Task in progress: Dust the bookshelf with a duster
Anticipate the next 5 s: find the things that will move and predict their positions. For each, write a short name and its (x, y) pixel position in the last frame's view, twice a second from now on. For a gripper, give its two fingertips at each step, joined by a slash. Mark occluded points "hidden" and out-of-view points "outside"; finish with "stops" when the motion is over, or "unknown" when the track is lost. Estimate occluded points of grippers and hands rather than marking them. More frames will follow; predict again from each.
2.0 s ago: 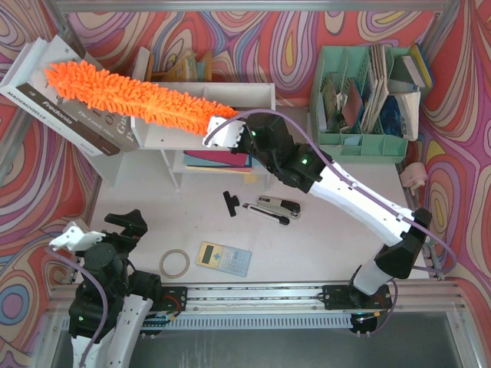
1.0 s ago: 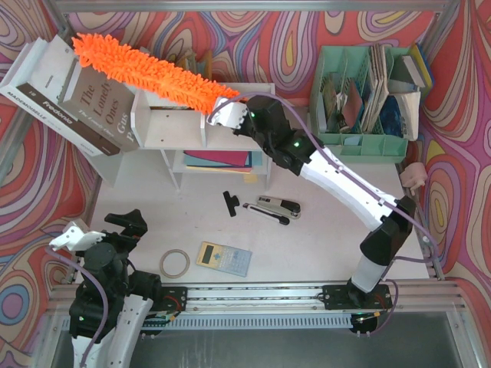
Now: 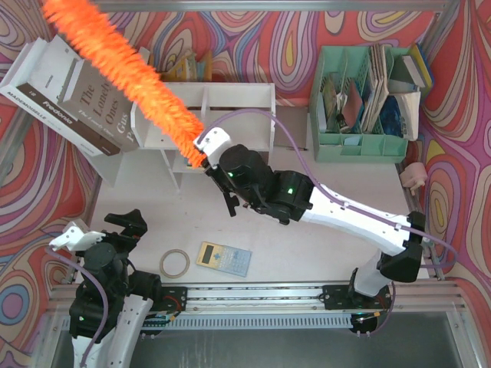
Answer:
orange fluffy duster: (138, 93) (164, 120) (151, 147) (139, 156) (136, 156) (140, 157) (140, 148) (140, 133) (156, 141) (170, 138) (168, 139)
robot's right gripper: (211, 169)/(218, 163) (187, 209)/(194, 206) (173, 233)/(179, 229) (164, 238)/(170, 233) (168, 231)/(175, 227) (167, 237)/(173, 232) (171, 231)/(177, 228) (163, 208)/(171, 205) (174, 215)/(181, 212) (187, 208)/(194, 205) (176, 211)/(183, 208)

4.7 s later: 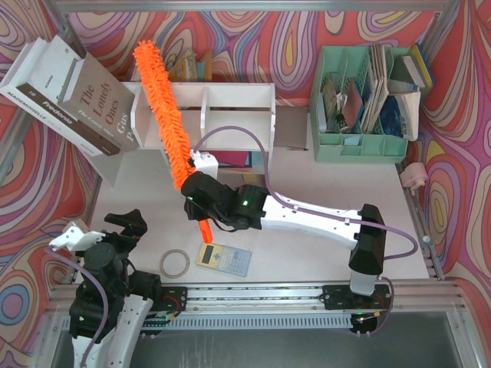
orange fluffy duster: (173, 136) (163, 141) (195, 135) (177, 139) (181, 133) (195, 123) (209, 113) (214, 119) (240, 115) (247, 115) (254, 113)
robot's right gripper: (185, 208)/(193, 206) (179, 212)/(187, 210) (201, 206)/(209, 205) (183, 210)/(191, 208) (182, 212)/(189, 210) (192, 204)/(200, 203) (210, 190)/(218, 189) (213, 195)/(221, 194) (236, 188)/(244, 188) (224, 190)/(232, 190) (221, 189)/(228, 188)

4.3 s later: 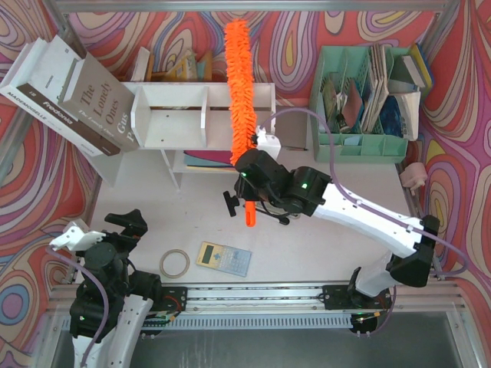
orange fluffy duster: (243, 117) (250, 114) (257, 111) (244, 116) (236, 118) (248, 114) (218, 123) (243, 115) (220, 122) (220, 125) (258, 114)
robot's right gripper: (236, 187)/(243, 188) (216, 189)/(224, 189) (237, 187)/(245, 188) (236, 185)/(244, 186) (228, 190)/(236, 190) (238, 186)/(246, 186) (218, 195)/(226, 194) (236, 189)/(244, 189) (216, 196)/(224, 196) (220, 196)/(228, 196) (246, 188)/(254, 188)

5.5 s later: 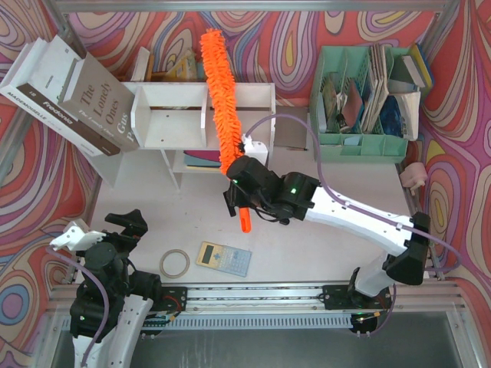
orange fluffy duster: (227, 124) (241, 123) (259, 113) (284, 109) (291, 130) (285, 159) (282, 164) (281, 143) (281, 168) (280, 164) (280, 182)
robot's right gripper: (228, 195)/(236, 194) (236, 193)/(244, 193) (253, 188)/(261, 188) (277, 180)/(285, 181) (286, 201)/(294, 201) (279, 221)/(287, 221) (277, 231)/(284, 231) (271, 198)/(279, 199) (276, 225)/(283, 225) (272, 217)/(279, 218) (275, 235)/(282, 236)

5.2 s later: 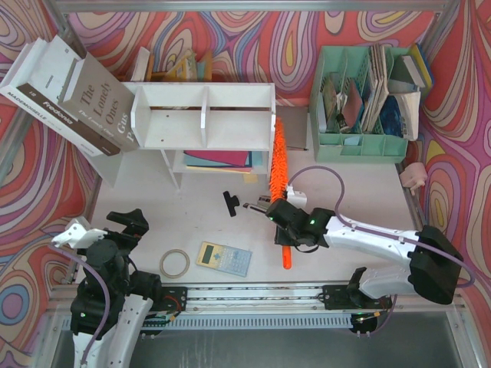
orange fluffy duster: (280, 188) (282, 149) (281, 170) (280, 182) (280, 180) (279, 181) (278, 185) (280, 168) (286, 121) (223, 124) (189, 159)
robot's right gripper: (276, 240)/(283, 240) (271, 212)/(278, 213) (274, 228)/(281, 228) (276, 235)/(283, 235) (271, 211)/(278, 211) (274, 238)/(281, 238) (275, 239)/(282, 238) (277, 234)/(284, 234) (276, 194)/(283, 194) (235, 193)/(243, 191) (207, 234)/(215, 230)

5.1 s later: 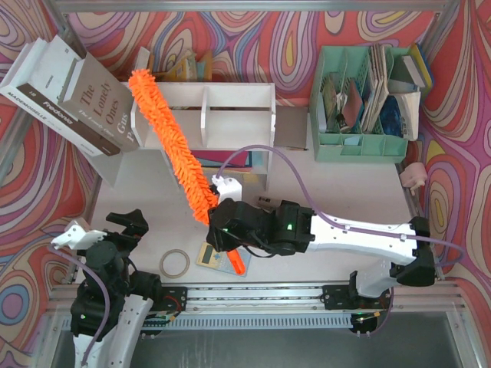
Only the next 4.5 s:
orange fluffy duster: (186, 166) (192, 186) (192, 188) (190, 186) (189, 185) (191, 182) (193, 179) (201, 177) (187, 183) (190, 186)
robot's right gripper: (208, 239)/(215, 236) (213, 253)/(221, 250) (212, 254)/(219, 251) (219, 249)/(227, 247) (208, 251)/(216, 248) (209, 250)/(217, 248) (209, 247)/(217, 245) (213, 243)/(221, 241) (206, 250)/(213, 247) (213, 253)/(221, 250)

